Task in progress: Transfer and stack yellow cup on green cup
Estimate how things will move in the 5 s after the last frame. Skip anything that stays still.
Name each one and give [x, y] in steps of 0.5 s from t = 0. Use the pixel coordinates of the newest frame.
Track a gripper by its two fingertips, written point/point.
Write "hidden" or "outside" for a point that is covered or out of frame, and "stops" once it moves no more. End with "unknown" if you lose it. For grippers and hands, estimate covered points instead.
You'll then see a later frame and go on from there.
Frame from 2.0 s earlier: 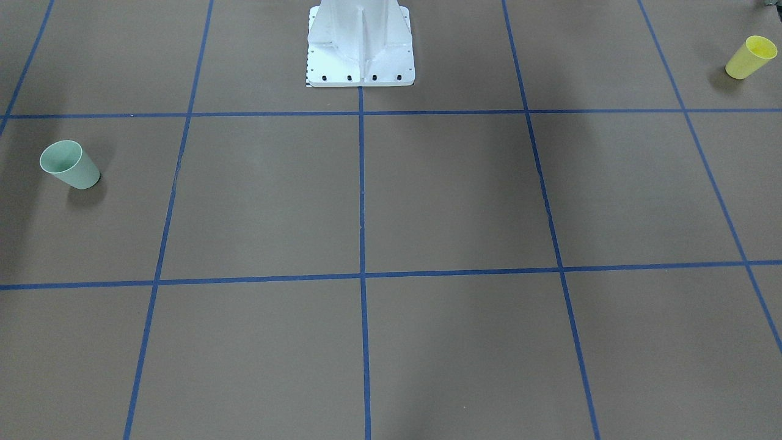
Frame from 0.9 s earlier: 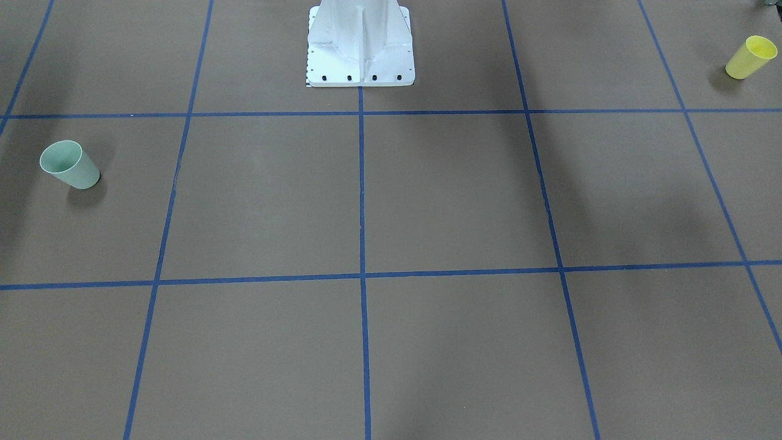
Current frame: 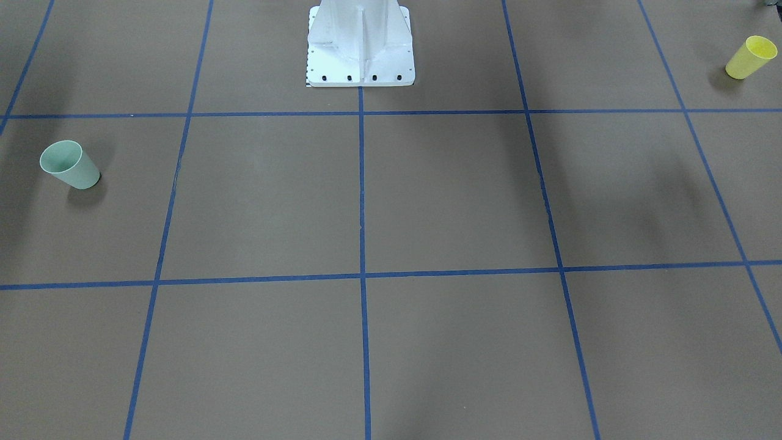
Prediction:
robot's left gripper: outside outside outside outside [772, 44]/outside [765, 48]/outside [758, 43]/outside [753, 37]/outside [749, 38]/[780, 52] [752, 37]/[775, 50] [769, 20]/outside

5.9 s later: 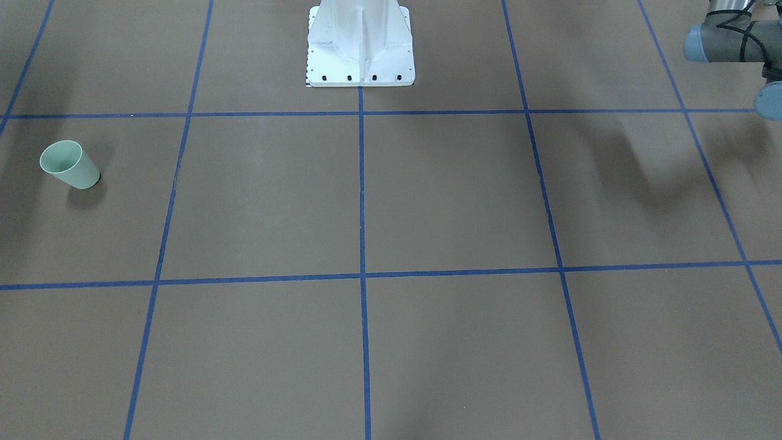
yellow cup: hidden hidden hidden hidden hidden hidden [659, 193] [581, 173] [472, 145] [407, 128] [399, 125]
robot's left gripper: outside outside outside outside outside outside [736, 230]/[685, 212] [555, 204]/[521, 175] [444, 165]/[424, 136] [404, 149]/[394, 121] [398, 149]/[389, 120]
robot's right gripper: outside outside outside outside outside outside outside outside [68, 177]/[17, 201] [198, 149]/[149, 173] [302, 113]/[253, 141]

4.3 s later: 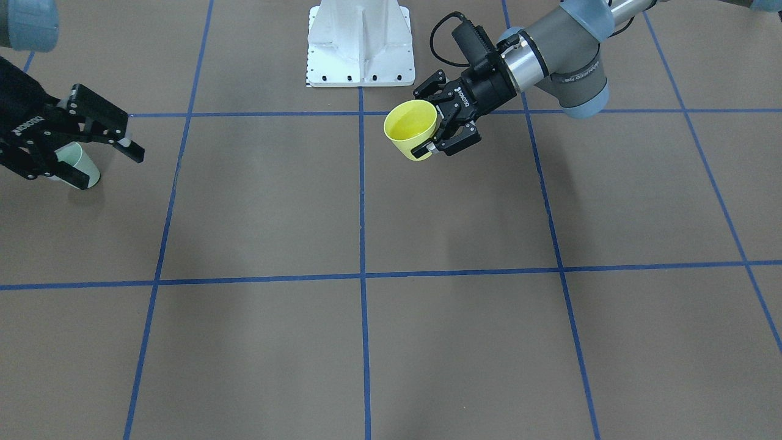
yellow cup: [411, 130] [403, 126] [395, 123] [393, 121] [393, 120] [393, 119] [393, 119] [394, 118] [394, 118] [393, 118] [362, 127]
robot's left gripper: [417, 153]/[404, 124] [398, 148]/[390, 119] [397, 147]/[389, 118] [397, 143]/[389, 114] [398, 142]/[389, 113] [398, 141]/[389, 112] [397, 140]/[389, 111] [398, 141]/[389, 112] [396, 139]/[388, 110] [397, 137]/[387, 99] [399, 140]/[388, 101]
robot's right gripper: [140, 163]/[90, 187] [265, 125]/[216, 152] [335, 101]/[288, 131] [369, 97]/[325, 127] [382, 104]/[341, 130] [394, 109]/[354, 129] [391, 121]/[360, 133] [391, 121]/[368, 130] [382, 127]/[379, 128] [380, 128]/[378, 129] [367, 135]/[365, 136]

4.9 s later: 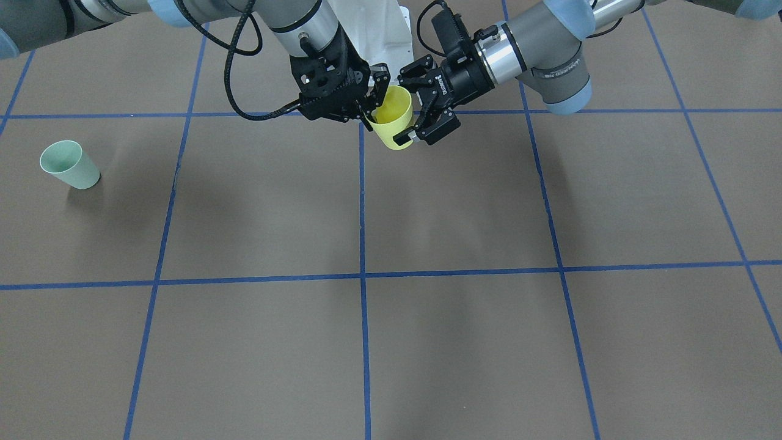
yellow cup: [391, 117] [289, 151] [187, 185] [100, 214] hidden hidden hidden [22, 144] [28, 143] [37, 140] [45, 141]
robot's left gripper: [398, 139]/[388, 101] [401, 145]/[388, 105] [424, 181]/[399, 142] [516, 244]/[479, 213] [675, 274]/[620, 256] outside/[759, 232] outside outside stops
robot's right gripper: [375, 130]/[373, 131] [330, 152]/[328, 153] [225, 199]/[222, 199] [63, 225]/[60, 226] outside outside outside outside [17, 141]/[15, 142] [29, 145]/[27, 146] [37, 152]/[34, 153]

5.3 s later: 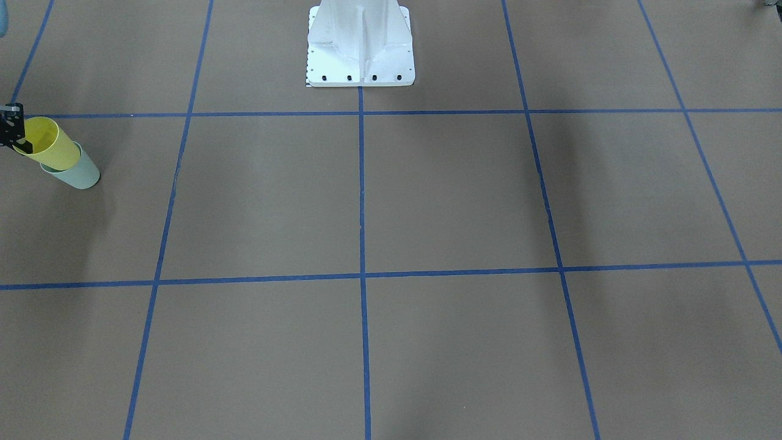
yellow cup: [49, 143] [48, 143] [48, 143] [54, 150] [64, 159] stops
robot's right gripper: [40, 152]/[38, 152] [41, 152]/[39, 153] [40, 151]/[38, 152] [37, 151]/[35, 152] [44, 149]/[29, 154] [48, 147]/[8, 159] outside outside outside stops

